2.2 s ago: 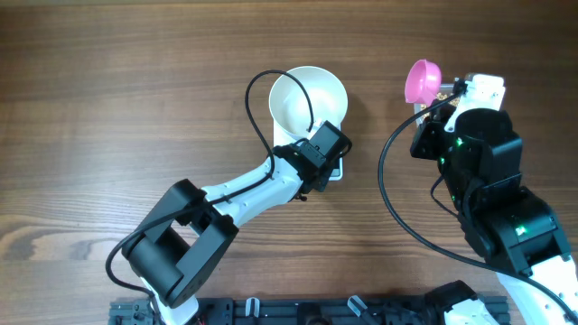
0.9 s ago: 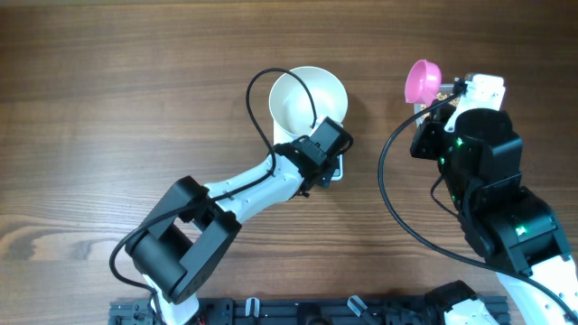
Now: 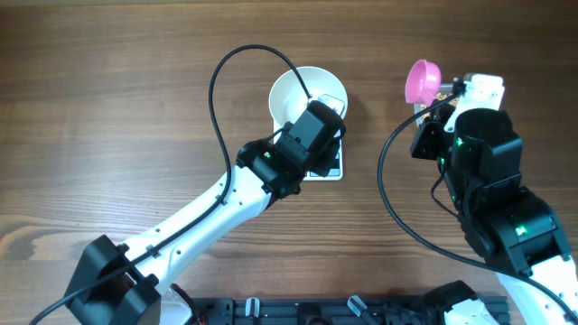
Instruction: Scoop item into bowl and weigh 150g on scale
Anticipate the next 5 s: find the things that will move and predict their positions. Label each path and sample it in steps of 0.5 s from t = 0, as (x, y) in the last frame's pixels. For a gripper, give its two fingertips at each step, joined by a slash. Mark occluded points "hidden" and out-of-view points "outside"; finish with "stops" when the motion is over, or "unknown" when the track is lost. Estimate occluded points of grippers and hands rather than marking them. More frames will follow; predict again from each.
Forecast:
pink measuring scoop: (425, 84) (420, 59) (428, 40) (446, 28) (454, 25) (466, 25) (459, 27) (431, 32) (415, 50) (416, 55) (441, 60)
robot's left gripper: (322, 137)/(322, 137) (321, 139)/(321, 139) (322, 149)/(322, 149) (242, 112)/(242, 112) (222, 126)/(262, 148) (222, 126)/(262, 148) (222, 126)/(262, 148) (222, 126)/(262, 148) (222, 126)/(262, 148) (245, 111)/(283, 135) (256, 127)/(291, 153)
robot's right gripper: (436, 104)/(436, 104) (421, 67)/(421, 67) (423, 66)/(424, 66) (469, 47)/(469, 47) (468, 45)/(468, 45) (472, 45)/(472, 45) (487, 48)/(488, 49) (449, 58)/(449, 57) (443, 72)/(443, 72) (445, 68)/(445, 68) (450, 75)/(450, 75)

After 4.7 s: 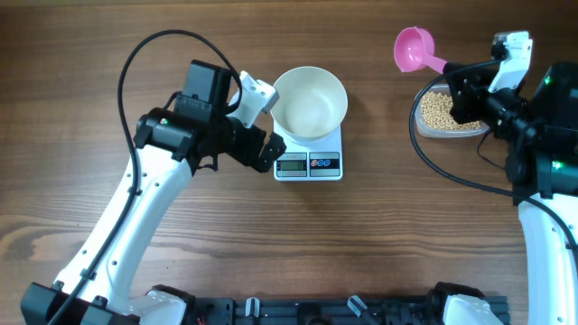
pink measuring scoop: (418, 51) (456, 66) (468, 93) (472, 112) (465, 115) (457, 114) (452, 112) stops
robot's right gripper: (447, 67)/(448, 67) (467, 85)/(467, 85) (481, 86)/(482, 86) (476, 98)/(476, 98) (452, 102)/(452, 102) (441, 103)/(441, 103) (436, 103)/(436, 103) (455, 101)/(455, 101) (453, 103)/(453, 103) (464, 103)/(464, 103) (463, 104)/(463, 104)

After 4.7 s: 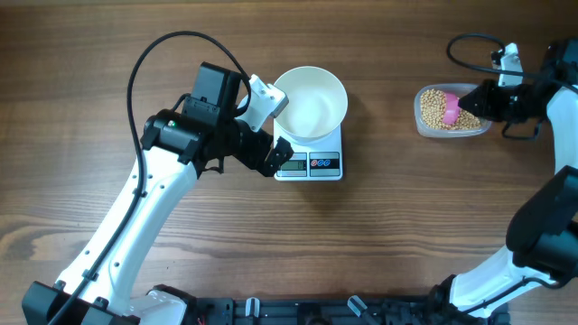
pink measuring scoop: (451, 108) (452, 107) (454, 108) (455, 109) (457, 110) (458, 106) (458, 100) (434, 79) (403, 54) (325, 44) (326, 53)
robot's right gripper: (459, 104)/(460, 104) (472, 108)/(472, 108) (477, 112)/(477, 112) (475, 113)/(476, 113) (483, 115)/(483, 115) (492, 112)/(492, 112) (490, 108)/(491, 108) (490, 96)/(490, 96) (468, 70)/(468, 70) (369, 40)/(369, 40) (366, 46)/(366, 46)

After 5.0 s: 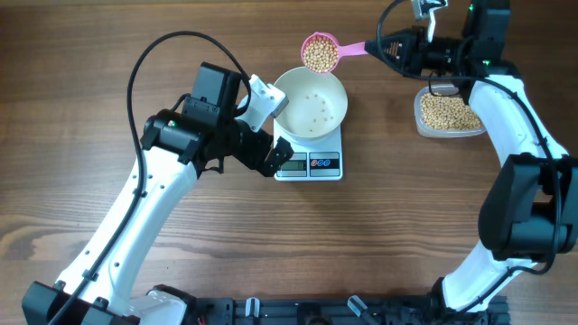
pink measuring scoop: (325, 52) (332, 69) (308, 78) (316, 81) (315, 86) (318, 89) (325, 84) (332, 78) (340, 71) (441, 81) (465, 110)
robot's right gripper: (366, 46)/(366, 46) (362, 47)/(362, 47) (327, 55)/(327, 55) (329, 59)/(329, 59) (316, 69)/(316, 68) (319, 71)/(319, 71) (318, 75)/(318, 74) (317, 74)/(318, 74) (349, 51)/(349, 51) (462, 58)/(462, 58) (474, 76)/(475, 76)

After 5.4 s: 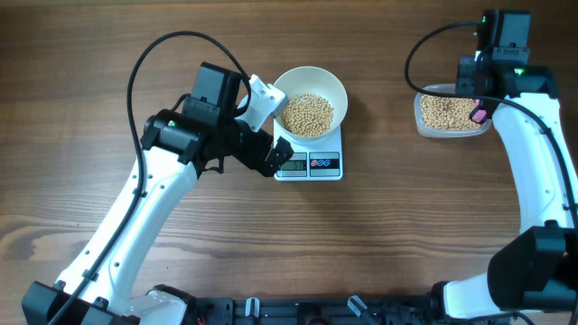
pink measuring scoop: (479, 108) (478, 112) (464, 111) (449, 109) (447, 108) (445, 107) (445, 106) (451, 105) (456, 104) (458, 100) (456, 92)
robot's right gripper: (487, 72)/(488, 72) (480, 78)/(480, 78) (456, 81)/(456, 81) (437, 81)/(437, 81) (444, 81)/(444, 81) (447, 78)/(448, 78) (462, 80)/(462, 80) (463, 81)/(464, 81) (480, 82)/(481, 82) (496, 80)/(496, 80) (498, 74)/(498, 74)

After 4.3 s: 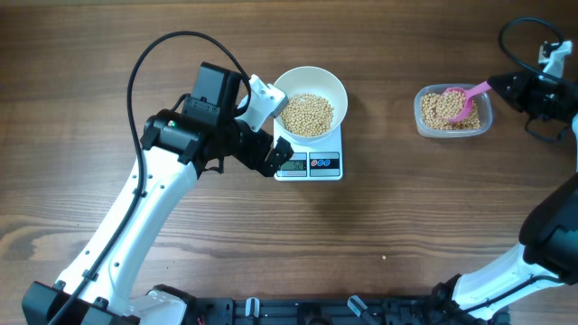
pink measuring scoop: (459, 103) (457, 95) (455, 88) (452, 80) (405, 77) (358, 74) (321, 72) (320, 78) (320, 83) (317, 86) (314, 89)
robot's right gripper: (490, 80)/(491, 81) (500, 77)/(500, 77) (498, 73)/(498, 73) (492, 61)/(492, 61) (383, 26)/(383, 26) (359, 38)/(359, 38) (340, 47)/(340, 47) (326, 57)/(326, 57) (317, 65)/(317, 65) (318, 65)/(318, 65) (312, 70)/(312, 70)

